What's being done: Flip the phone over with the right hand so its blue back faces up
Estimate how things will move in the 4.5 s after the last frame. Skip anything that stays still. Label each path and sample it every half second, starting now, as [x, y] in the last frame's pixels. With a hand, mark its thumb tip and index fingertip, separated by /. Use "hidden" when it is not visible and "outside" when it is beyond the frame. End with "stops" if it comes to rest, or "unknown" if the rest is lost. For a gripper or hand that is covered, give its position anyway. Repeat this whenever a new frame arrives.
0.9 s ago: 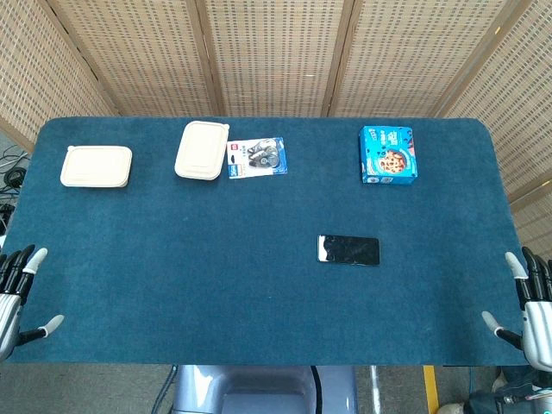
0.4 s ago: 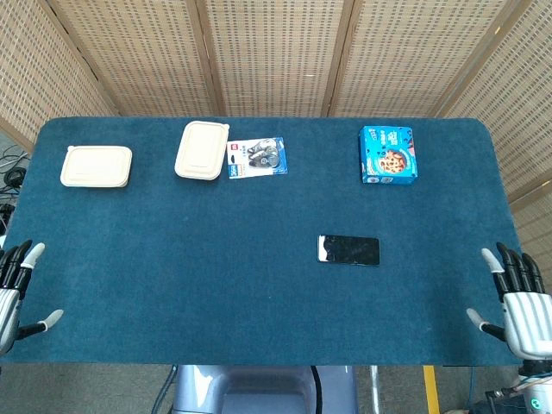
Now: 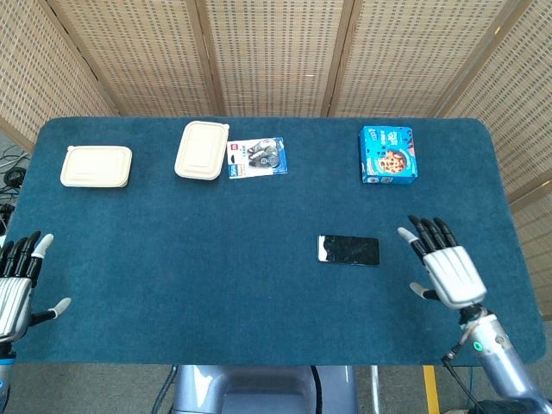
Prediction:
smartphone with blue back: [348, 250] [348, 250] [348, 250] [348, 250] [348, 250] [341, 250] [325, 250] [295, 251] [288, 253] [291, 255]
left robot hand: [69, 299]/[51, 235] [69, 290]/[48, 227] [67, 289]/[47, 225] [68, 288]/[47, 225] [67, 288]/[47, 224] [67, 288]/[46, 224] [67, 288]/[46, 225] [67, 289]/[46, 226] stops
right robot hand: [411, 285]/[399, 229] [346, 257]/[338, 215] [322, 263]/[317, 228] [323, 265]/[319, 230] [326, 265]/[323, 231] [320, 264]/[316, 231] [307, 265]/[302, 230] [292, 265]/[287, 229] [312, 268]/[310, 219] [356, 264]/[359, 204]

